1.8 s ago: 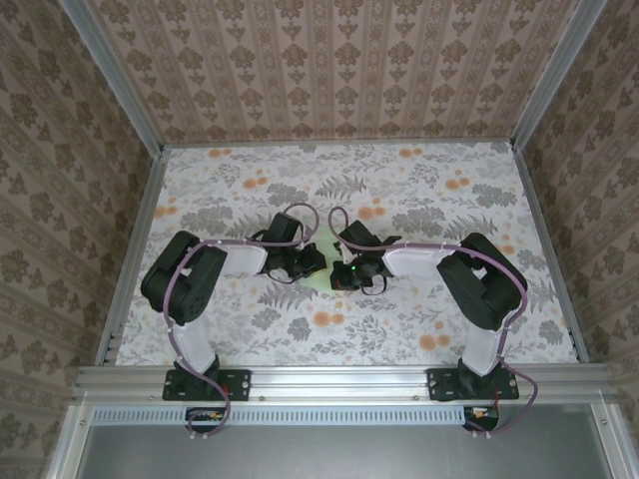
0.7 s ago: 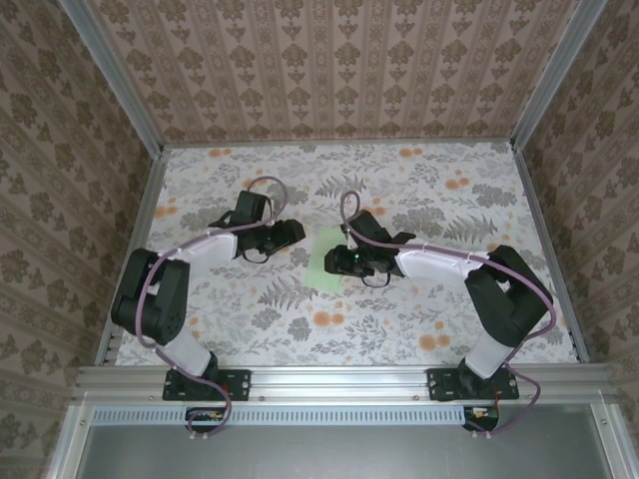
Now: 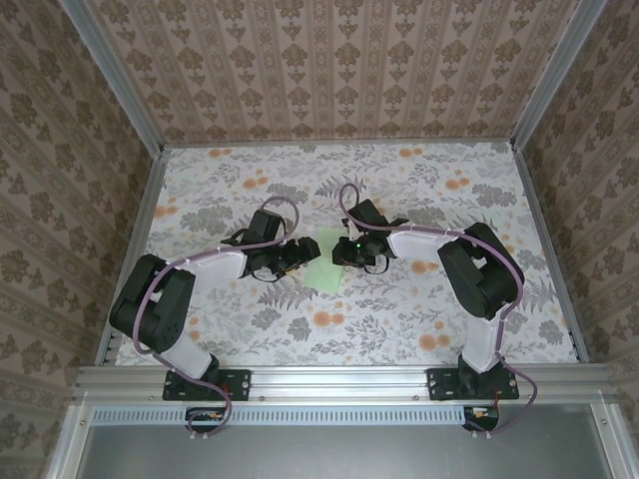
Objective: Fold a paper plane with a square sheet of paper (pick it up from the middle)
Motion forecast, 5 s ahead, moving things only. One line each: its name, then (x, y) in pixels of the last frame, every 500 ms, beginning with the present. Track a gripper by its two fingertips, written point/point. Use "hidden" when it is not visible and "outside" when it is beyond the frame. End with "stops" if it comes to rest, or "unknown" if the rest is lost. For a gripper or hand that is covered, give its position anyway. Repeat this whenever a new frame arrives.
light green paper: (326, 259) (327, 259) (329, 259) (332, 258) (332, 258) (325, 239) (296, 227) (304, 245) (298, 238) (287, 224) (284, 220)
robot's left gripper: (298, 265)/(317, 254) (307, 267)/(322, 259) (319, 264)/(328, 259) (322, 262)/(330, 258) (326, 261)/(328, 260) (323, 239)/(323, 239) (299, 225)/(300, 225) (312, 248)/(314, 249) (314, 245)/(316, 247) (284, 218)/(285, 219) (290, 228)/(291, 229)
robot's right gripper: (335, 261)/(340, 261) (341, 259)/(343, 260) (343, 258)/(343, 258) (345, 257)/(345, 257) (348, 243)/(360, 249) (374, 226)/(394, 235) (387, 223)/(414, 236) (406, 227)/(434, 243) (409, 228)/(437, 245) (408, 231)/(435, 248) (416, 233)/(444, 251)

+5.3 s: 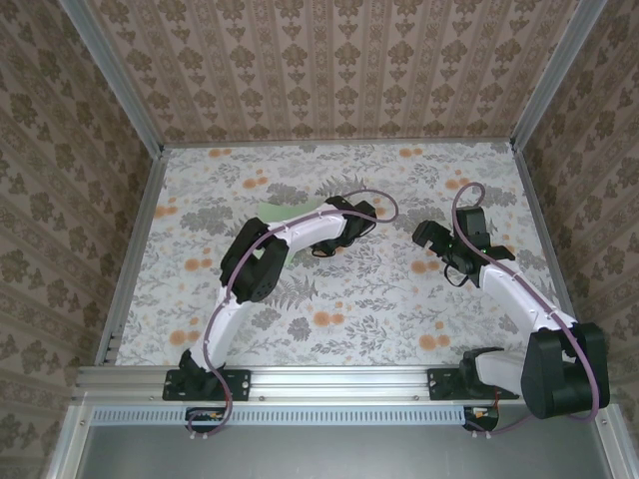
light green paper: (291, 228) (301, 238) (307, 240) (308, 241) (313, 243) (347, 253) (359, 257) stops
robot's left gripper: (301, 236)/(303, 237) (311, 240)/(324, 247) (286, 210)/(316, 205) (234, 252)/(258, 235) (233, 256)/(256, 238) (268, 256)/(286, 245) (337, 251)/(342, 249) (346, 262)/(347, 261) stops
robot's right gripper: (420, 234)/(449, 252) (421, 235)/(449, 254) (405, 235)/(425, 248) (301, 239)/(314, 241) (287, 253)/(300, 255) (335, 270)/(348, 273) (375, 251)/(387, 257) (380, 273)/(389, 279) (372, 281)/(382, 287) (367, 282)/(373, 286) (369, 276)/(374, 280)

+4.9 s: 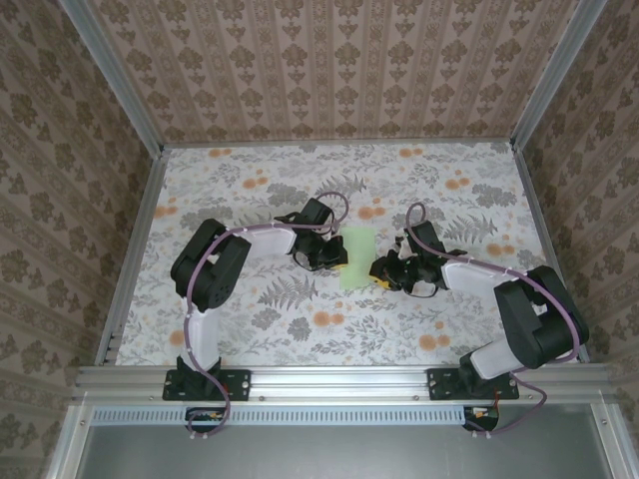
robot's left gripper: (344, 264)/(345, 264) (344, 264)/(345, 264) (349, 250)/(350, 250) (346, 258)/(346, 258) stops
robot's right gripper: (369, 276)/(373, 280) (371, 278)/(372, 279) (377, 285)/(377, 285) (365, 283)/(365, 283) (355, 272)/(355, 272) stops

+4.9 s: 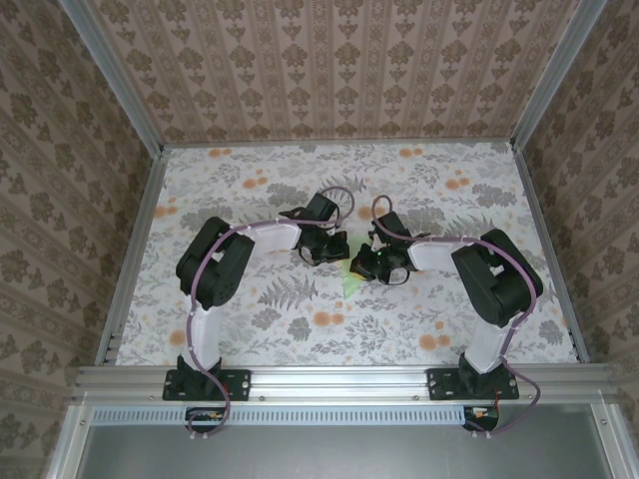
robot's left gripper: (346, 258)/(346, 258) (345, 258)/(346, 258) (345, 258)/(346, 258) (330, 253)/(334, 252) (326, 255)/(329, 254) (341, 267)/(341, 266) (344, 270)/(344, 270) (343, 273)/(344, 273) stops
robot's right gripper: (351, 273)/(351, 273) (351, 273)/(351, 273) (351, 273)/(351, 273) (346, 269)/(353, 274) (347, 270)/(353, 274) (352, 273)/(352, 273) (352, 273)/(352, 273) (357, 276)/(357, 276) (361, 278)/(361, 278) (361, 277)/(361, 277) (366, 273)/(367, 274)

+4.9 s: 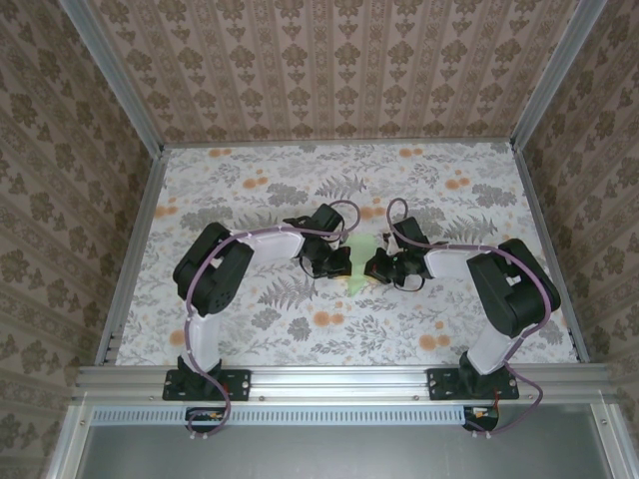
robot's right gripper: (365, 274)/(365, 274) (378, 264)/(378, 264) (364, 263)/(364, 263) (371, 260)/(371, 260) (374, 255)/(374, 255) (354, 284)/(354, 284) (354, 290)/(354, 290) (351, 294)/(351, 294) (353, 293)/(353, 293) (358, 280)/(358, 280) (355, 280)/(355, 280)

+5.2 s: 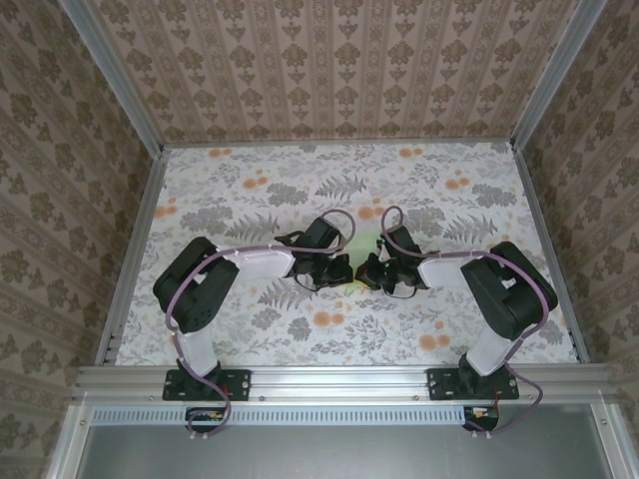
robot's right gripper: (355, 279)/(355, 279) (356, 279)/(356, 279) (357, 278)/(357, 278) (372, 267)/(372, 267) (375, 259)/(375, 259) (360, 273)/(360, 273) stops

